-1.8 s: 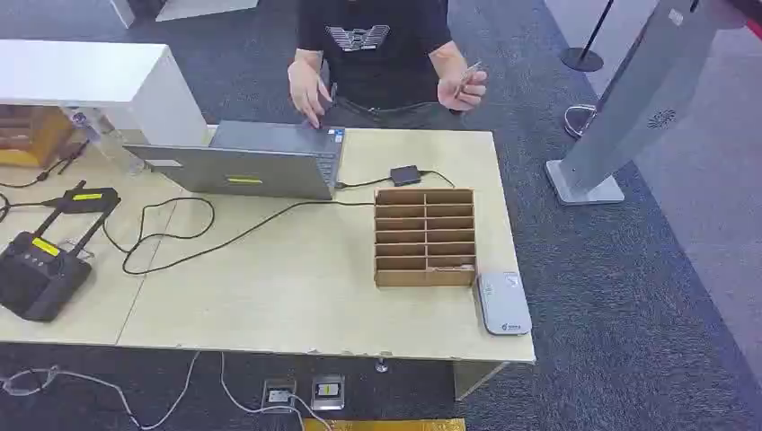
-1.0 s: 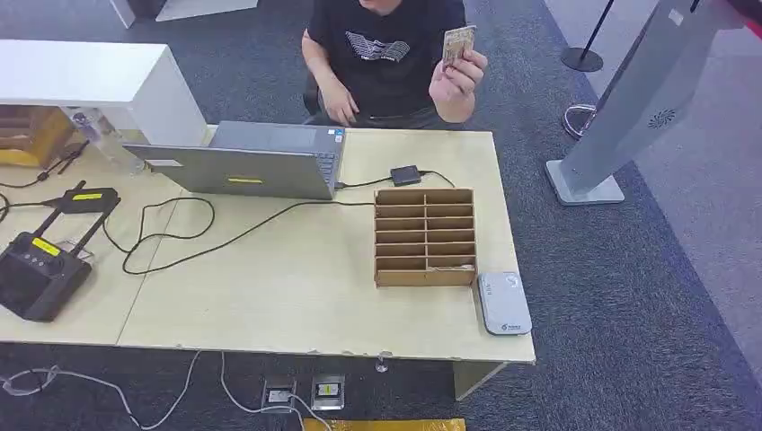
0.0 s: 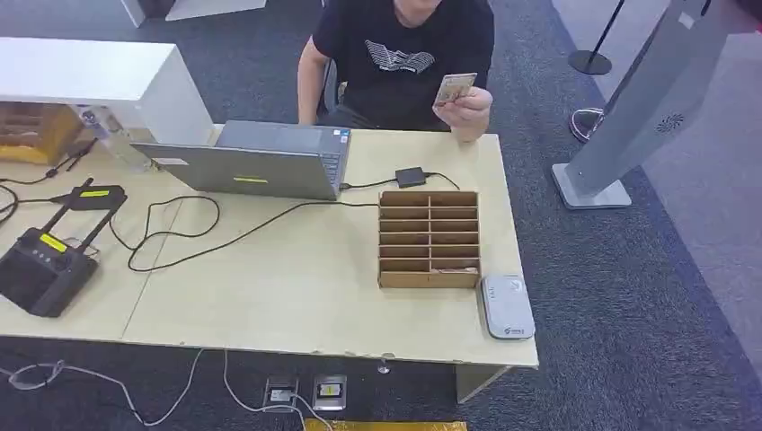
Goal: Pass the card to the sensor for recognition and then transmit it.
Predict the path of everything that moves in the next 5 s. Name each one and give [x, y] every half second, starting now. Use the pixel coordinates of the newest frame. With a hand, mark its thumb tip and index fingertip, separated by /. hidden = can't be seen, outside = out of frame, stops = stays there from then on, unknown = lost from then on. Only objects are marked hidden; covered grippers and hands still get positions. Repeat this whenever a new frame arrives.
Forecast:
beige printed card: [455, 89] [432, 95] [493, 77] [529, 74] [541, 110] [553, 147] [563, 178] [574, 182] [603, 185] [611, 208] [585, 240]
human hand on the right: [454, 93]/[457, 100] [446, 88]/[454, 94] [483, 74]/[493, 85] [507, 77]/[517, 87] [528, 110]/[537, 119] [548, 142]/[557, 152] [565, 169]/[572, 179] [572, 174]/[573, 185] [551, 169]/[552, 179] [491, 159]/[498, 165] [477, 160]/[489, 175]
right robot hand: outside outside outside outside outside outside [589, 177]/[591, 112] [593, 181]/[593, 137] [606, 185]/[603, 174] [611, 205]/[608, 192] [587, 236]/[584, 224]

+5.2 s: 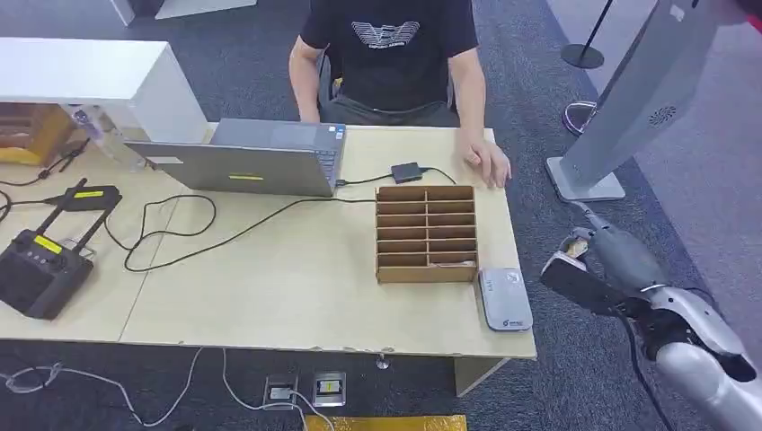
beige printed card: [574, 250] [542, 264] [518, 271] [507, 274] [502, 273] [507, 275] [535, 237] [517, 209] [500, 182] [480, 158] [457, 140]
human hand on the left: outside [366, 125]/[357, 135] [361, 125]/[354, 136] [359, 125]/[352, 136] [358, 125]/[351, 136] [358, 125]/[351, 136] [346, 126]/[339, 137] outside outside outside outside
human hand on the right: [476, 162]/[491, 186] [467, 167]/[487, 179] [468, 168]/[486, 176] [468, 168]/[486, 177] [468, 168]/[486, 177] [467, 168]/[485, 177] [462, 164]/[481, 175] [466, 164]/[481, 170] [469, 163]/[482, 166] [465, 155]/[475, 156] [448, 136]/[456, 139]
right robot hand: [576, 245]/[574, 233] [544, 261]/[542, 248] [520, 268]/[517, 257] [509, 272]/[507, 262] [506, 270]/[504, 261] [516, 273]/[514, 263] [548, 231]/[549, 217] [528, 207]/[527, 193] [507, 182]/[505, 169] [487, 172]/[486, 151] [468, 181]/[473, 142]

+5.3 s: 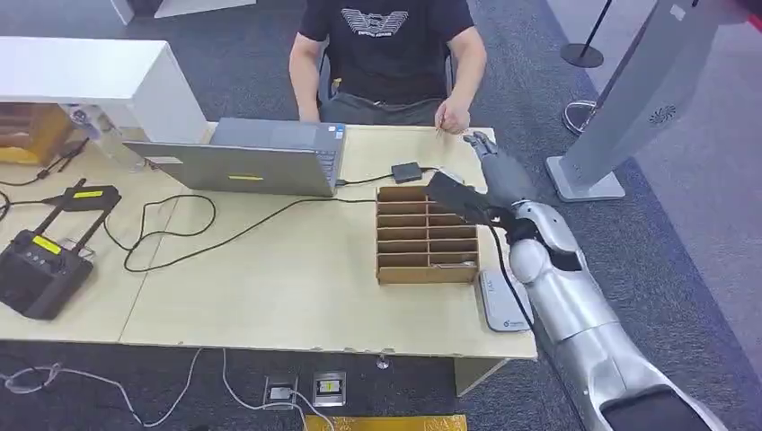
beige printed card: [443, 129] [430, 133] [417, 137] [405, 141] stops
human hand on the right: [438, 124]/[445, 129] [425, 127]/[432, 135] [412, 131]/[418, 141] [399, 135]/[405, 148] stops
right robot hand: [456, 187]/[464, 137] [466, 217]/[477, 159] [477, 248]/[490, 181] [487, 279]/[502, 204] [474, 287]/[491, 216] [460, 293]/[479, 226] [446, 292]/[463, 230] [442, 298]/[456, 238] [441, 298]/[455, 240] [438, 278]/[460, 222] [443, 271]/[466, 209]

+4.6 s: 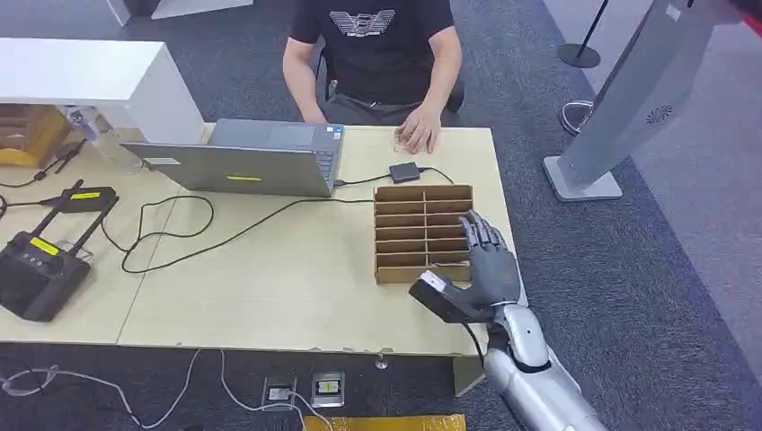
right robot hand: [437, 274]/[461, 218] [444, 270]/[467, 207] [442, 277]/[463, 214] [440, 282]/[459, 219] [439, 284]/[457, 221] [438, 285]/[456, 221] [438, 285]/[455, 221] [436, 287]/[450, 224] [425, 299]/[425, 234] [420, 304]/[412, 238] [428, 301]/[423, 235]

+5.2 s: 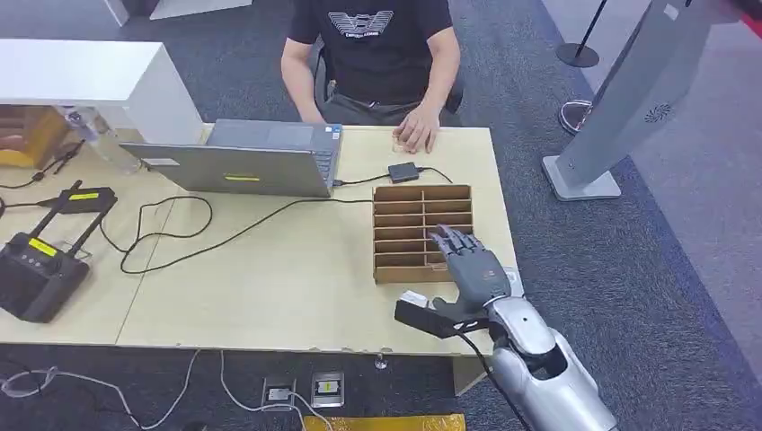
thin pinkish card: [451, 265] [451, 265] [451, 265] [451, 265] [451, 265] [451, 265] [451, 267] [451, 268] [451, 269] [453, 217] [457, 129]
human hand on the right: [396, 133]/[405, 145] [396, 133]/[405, 145] [396, 133]/[405, 145] [396, 133]/[405, 145] [396, 133]/[405, 145] [396, 133]/[405, 145] [396, 133]/[405, 145] [396, 133]/[405, 145] [396, 133]/[405, 145] [396, 133]/[405, 145] [406, 116]/[418, 139]
right robot hand: [433, 301]/[430, 235] [433, 302]/[430, 236] [434, 300]/[430, 235] [434, 298]/[431, 233] [435, 296]/[431, 232] [437, 299]/[433, 235] [437, 271]/[438, 261] [440, 271]/[441, 260] [442, 271]/[443, 260] [449, 217]/[447, 207] [463, 125]/[458, 115]

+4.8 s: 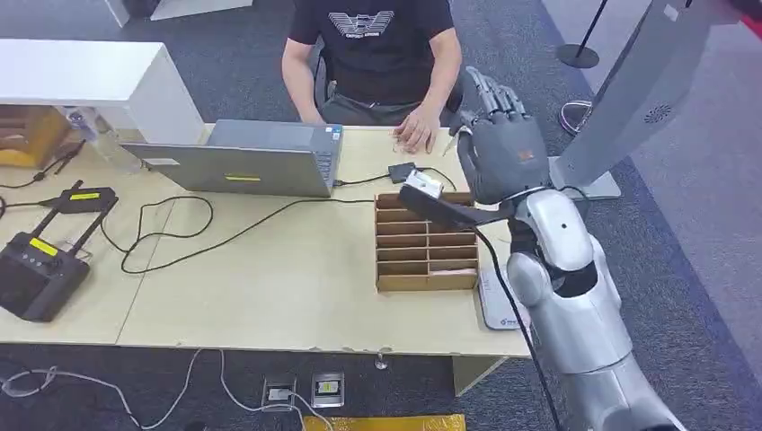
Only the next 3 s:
thin pinkish card: [455, 139] [459, 115] [446, 106] [439, 118] [443, 132] [461, 140] [467, 148]
human hand on the right: [396, 133]/[405, 145] [421, 91]/[437, 130] [431, 87]/[444, 120] [433, 107]/[444, 123] [437, 123]/[450, 132] [456, 138]/[466, 141] [463, 146]/[473, 148]
right robot hand: [460, 136]/[454, 127] [467, 109]/[465, 98] [455, 101]/[453, 88] [444, 115]/[443, 101] [433, 156]/[449, 100] [464, 154]/[499, 90] [633, 155]/[679, 90]

